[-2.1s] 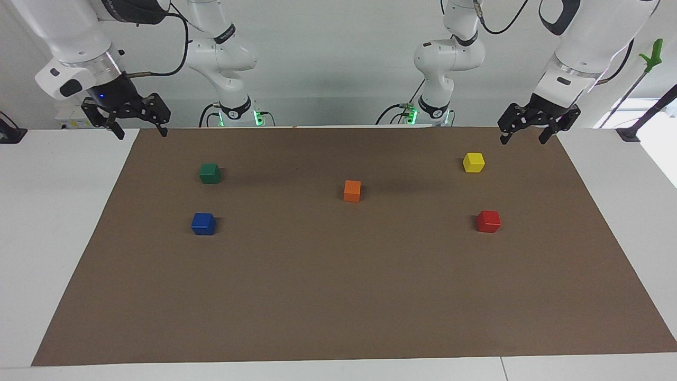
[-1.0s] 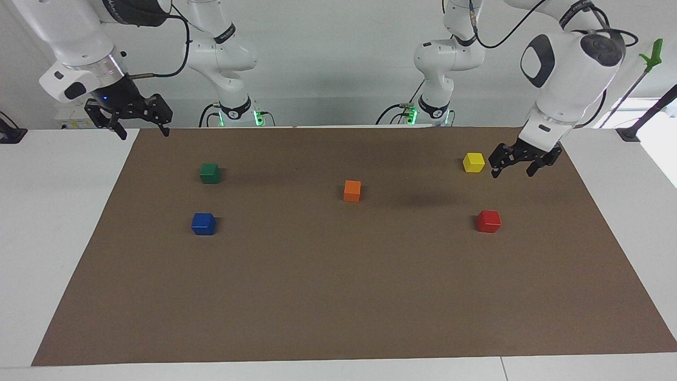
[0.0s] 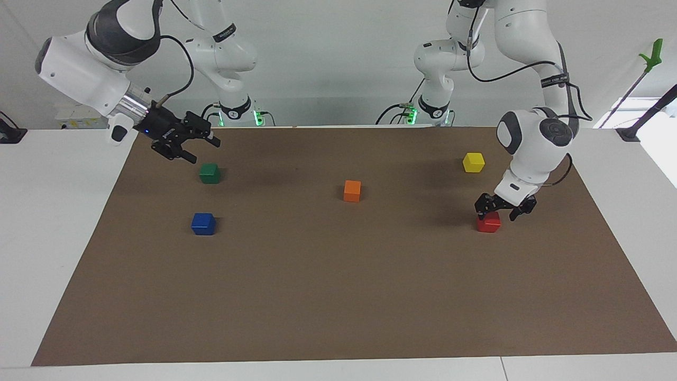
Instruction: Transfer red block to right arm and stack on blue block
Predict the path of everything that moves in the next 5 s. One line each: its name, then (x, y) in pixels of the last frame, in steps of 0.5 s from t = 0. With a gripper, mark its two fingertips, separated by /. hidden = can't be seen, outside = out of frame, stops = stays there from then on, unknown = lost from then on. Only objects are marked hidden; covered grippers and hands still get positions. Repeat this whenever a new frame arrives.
red block: (488, 221) (488, 221) (472, 199) (443, 156) (366, 107) (349, 109) stops
robot's left gripper: (483, 217)/(512, 217) (477, 222)/(505, 222) (478, 223)/(493, 220) (442, 167)/(453, 158) (366, 118)/(369, 105) (350, 122)/(348, 106) (347, 123)/(344, 108) (345, 123)/(343, 108) (345, 123)/(342, 108) (346, 123)/(343, 108) (366, 118)/(360, 93)
robot's right gripper: (197, 160)/(219, 145) (227, 162)/(237, 139) (273, 155)/(269, 131) (290, 146)/(273, 124) (322, 134)/(301, 112) (341, 119)/(317, 102) (345, 118)/(318, 103) (355, 113)/(327, 98) (356, 111)/(338, 99) (357, 109)/(341, 99) (360, 110)/(344, 99)

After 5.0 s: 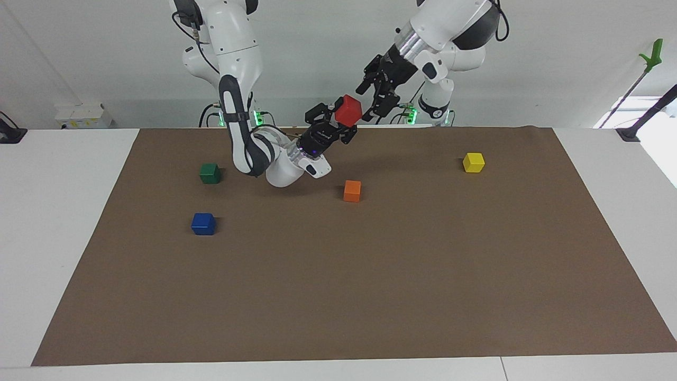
red block: (348, 110) (345, 109) (330, 104) (302, 102) (262, 113) (221, 134) (196, 170) (198, 208) (199, 219) stops
robot's left gripper: (366, 118)/(360, 93) (422, 117)/(423, 98) (463, 136)/(483, 122) (490, 138)/(522, 129) (486, 136)/(518, 128) (489, 153)/(522, 147) (485, 148)/(519, 143) (495, 142)/(529, 139) (495, 136)/(529, 133) (497, 139)/(532, 136) (499, 139)/(534, 137)
robot's right gripper: (360, 110)/(344, 99) (361, 110)/(346, 98) (342, 107)/(330, 93) (309, 107)/(307, 89) (269, 117)/(279, 102) (210, 139)/(228, 132) (188, 172)/(209, 169) (191, 210)/(209, 209) (192, 221)/(211, 221) (191, 221)/(209, 221) (187, 219)/(210, 220)

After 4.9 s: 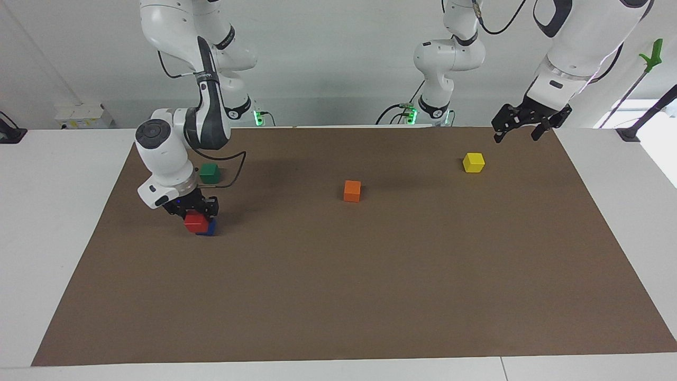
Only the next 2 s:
robot's right gripper: (187, 220)/(210, 220) (177, 213)/(209, 214) (153, 185)/(190, 185) (141, 141)/(181, 139) (135, 137)/(174, 135)

